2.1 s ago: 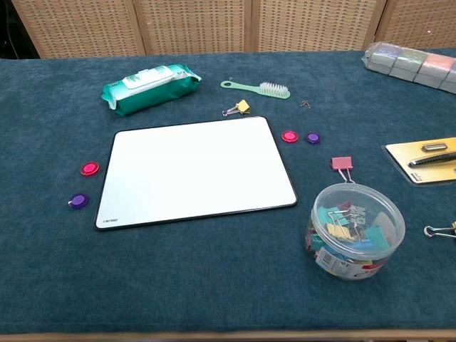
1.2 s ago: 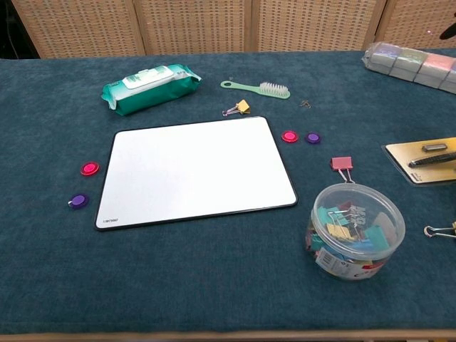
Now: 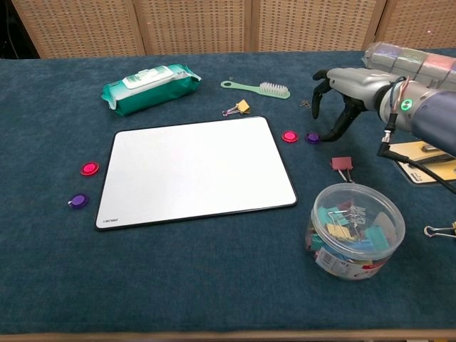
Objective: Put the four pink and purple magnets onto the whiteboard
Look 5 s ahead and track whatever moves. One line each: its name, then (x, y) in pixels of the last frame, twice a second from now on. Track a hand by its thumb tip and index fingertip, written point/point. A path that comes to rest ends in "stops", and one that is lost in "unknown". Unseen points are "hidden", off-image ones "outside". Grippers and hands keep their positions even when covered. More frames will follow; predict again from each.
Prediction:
purple round magnet: (313, 138) (313, 138) (313, 138) (313, 138) (311, 135) (276, 138) (236, 157) (229, 162) stops
right robot hand: (321, 139)/(315, 117) (315, 145)/(309, 125) (312, 147)/(308, 128) (312, 147)/(309, 132) (310, 144)/(307, 130) (275, 147)/(272, 133) (238, 168)/(231, 149) (245, 167)/(231, 139) (275, 152)/(261, 121) (294, 144)/(285, 124) (292, 142)/(285, 127)

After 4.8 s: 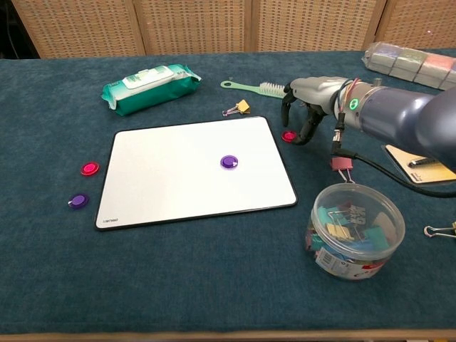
pink round magnet: (289, 136) (289, 136) (288, 137) (283, 133) (243, 136) (226, 138) (216, 141) stops
right robot hand: (293, 142)/(285, 125) (291, 143)/(286, 129) (290, 144)/(285, 132) (285, 140)/(279, 128) (244, 143)/(240, 130) (227, 146)/(223, 133) (217, 156)/(206, 117) (236, 139)/(221, 92) (354, 99)/(340, 42) outside outside

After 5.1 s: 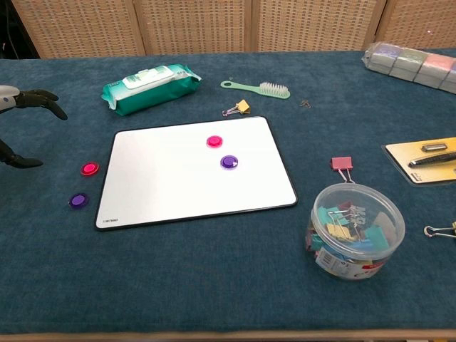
pink round magnet: (89, 169) (89, 169) (89, 169) (89, 169) (89, 169) (88, 167) (100, 150) (134, 138) (153, 149) (155, 152) (156, 156)
left robot hand: (41, 163)/(66, 118) (68, 172)/(87, 142) (86, 182)/(101, 160) (89, 179)/(100, 163) (86, 177)/(98, 163) (85, 175)/(97, 162) (96, 157)/(108, 144) (131, 145)/(142, 133) (150, 156)/(161, 144) (151, 160)/(163, 147) (150, 158)/(168, 129)

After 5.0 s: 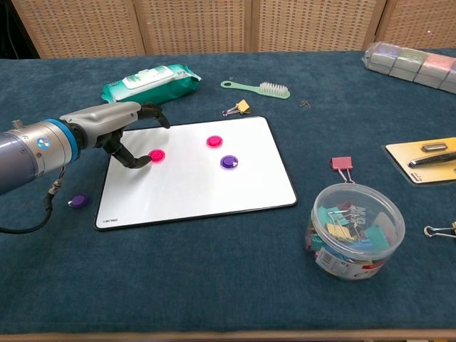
purple round magnet: (78, 201) (78, 201) (78, 201) (78, 201) (78, 201) (77, 204) (78, 203) (97, 186) (135, 166) (160, 172) (168, 175)
left robot hand: (150, 158)/(168, 127) (92, 160)/(118, 135) (68, 196)/(96, 172) (59, 203)/(83, 181) (60, 210)/(84, 189) (66, 212)/(83, 196) (68, 209)/(84, 195) (87, 192)/(103, 179) (126, 172)/(142, 158) (151, 178)/(166, 166) (159, 180)/(174, 168)

